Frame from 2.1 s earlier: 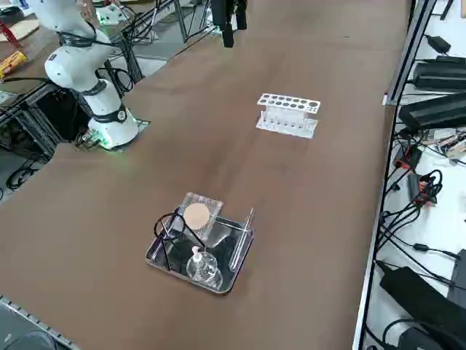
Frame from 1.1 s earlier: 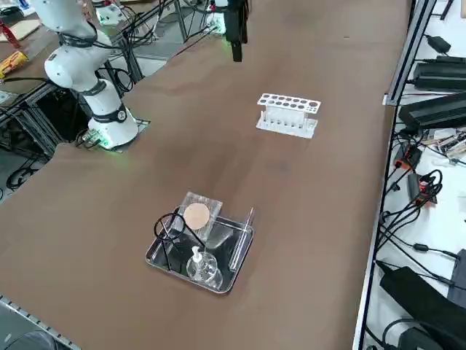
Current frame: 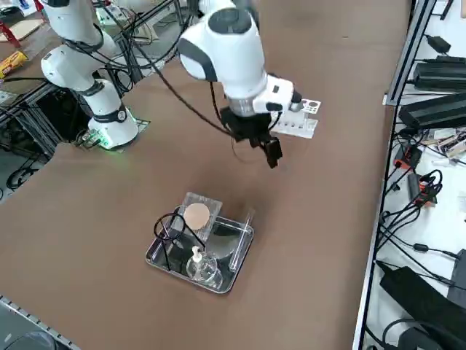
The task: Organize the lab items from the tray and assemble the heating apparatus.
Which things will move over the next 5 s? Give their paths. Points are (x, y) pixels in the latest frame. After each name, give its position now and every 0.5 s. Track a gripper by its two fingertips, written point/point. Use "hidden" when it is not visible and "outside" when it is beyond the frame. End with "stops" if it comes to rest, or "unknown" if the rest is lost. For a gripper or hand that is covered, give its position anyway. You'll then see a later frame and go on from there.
clear glass test tube: (242, 240) (242, 240) (242, 240) (242, 240) (242, 240) (242, 240) (242, 240) (242, 240) (243, 239) (245, 238) (250, 232)
gripper: (272, 166)/(255, 146) (269, 189)/(246, 173) (262, 201)/(238, 189) (264, 206)/(240, 198) (263, 213)/(242, 206) (261, 216)/(242, 210) (258, 219)/(241, 213) (257, 220)/(242, 215) (255, 220)/(244, 216) (259, 218)/(251, 216) (267, 213)/(261, 211)

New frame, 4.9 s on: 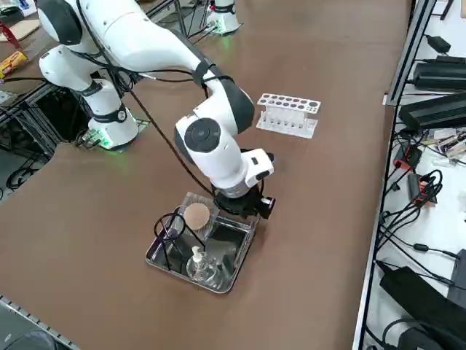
clear glass test tube: (247, 238) (258, 216) (270, 193) (286, 161) (308, 118) (318, 84) (319, 79) (318, 82) (316, 87) (314, 92) (312, 94)
gripper: (264, 216)/(258, 214) (275, 199)/(269, 197) (283, 179)/(276, 177) (306, 133)/(299, 131) (325, 85)/(318, 83) (332, 45)/(325, 43) (329, 42)/(323, 41) (330, 47)/(324, 46) (330, 50)/(324, 49) (327, 57)/(321, 56) (324, 60)/(318, 59)

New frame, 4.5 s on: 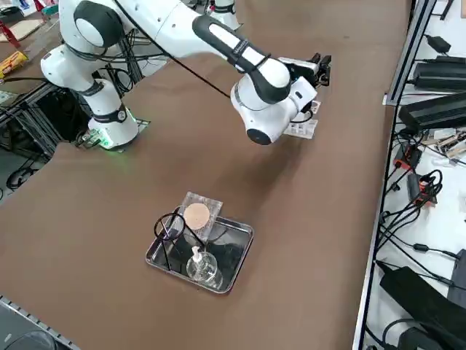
clear glass test tube: (314, 92) (312, 94) (310, 96) (309, 98) (308, 102) (307, 112) (307, 117) stops
gripper: (327, 57)/(321, 56) (324, 60)/(318, 59) (322, 62)/(316, 61) (320, 64)/(314, 62) (320, 65)/(311, 63) (323, 67)/(308, 64) (323, 74)/(302, 68) (314, 84)/(289, 71) (287, 120)/(263, 101) (256, 162)/(237, 136) (229, 199)/(219, 167)

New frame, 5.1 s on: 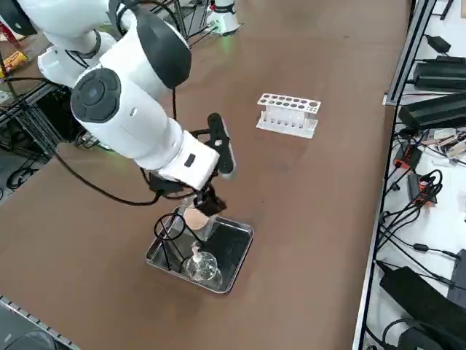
glass alcohol lamp: (202, 265) (202, 265) (202, 265) (202, 265) (202, 265) (202, 265) (202, 265) (202, 265) (209, 254) (227, 211) (245, 167)
gripper: (222, 207)/(215, 174) (192, 234)/(201, 200) (194, 254)/(209, 222) (193, 269)/(208, 237) (194, 273)/(209, 243) (193, 276)/(205, 249) (193, 274)/(203, 254) (195, 271)/(202, 257) (200, 268)/(204, 258) (223, 233)/(227, 222) (243, 165)/(247, 157)

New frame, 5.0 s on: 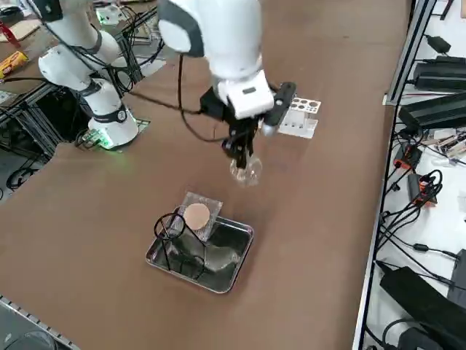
glass alcohol lamp: (245, 167) (240, 162) (234, 157) (229, 153) stops
gripper: (243, 165)/(247, 157) (245, 144)/(249, 137) (233, 145)/(236, 139) (228, 151)/(231, 145) (225, 153)/(233, 141) (230, 149)/(240, 131) (206, 168)/(226, 148) (187, 208)/(211, 192) (174, 219)/(197, 207) (171, 227)/(194, 216) (171, 232)/(192, 223)

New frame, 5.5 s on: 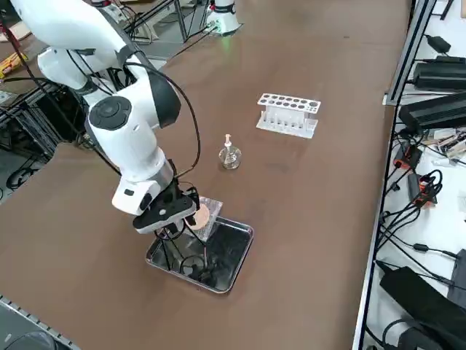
black wire tripod stand: (175, 238) (174, 237) (174, 237) (173, 236) (174, 237) (176, 237) (177, 235) (180, 230) (182, 225) (195, 204) (217, 164)
gripper: (175, 231)/(191, 224) (176, 230)/(191, 224) (178, 229)/(189, 225) (180, 228)/(187, 226) (182, 228)/(188, 225) (184, 227)/(189, 224) (186, 226)/(190, 224) (188, 225)/(192, 224) (190, 218)/(193, 217) (201, 191)/(205, 189) (230, 147)/(233, 145)

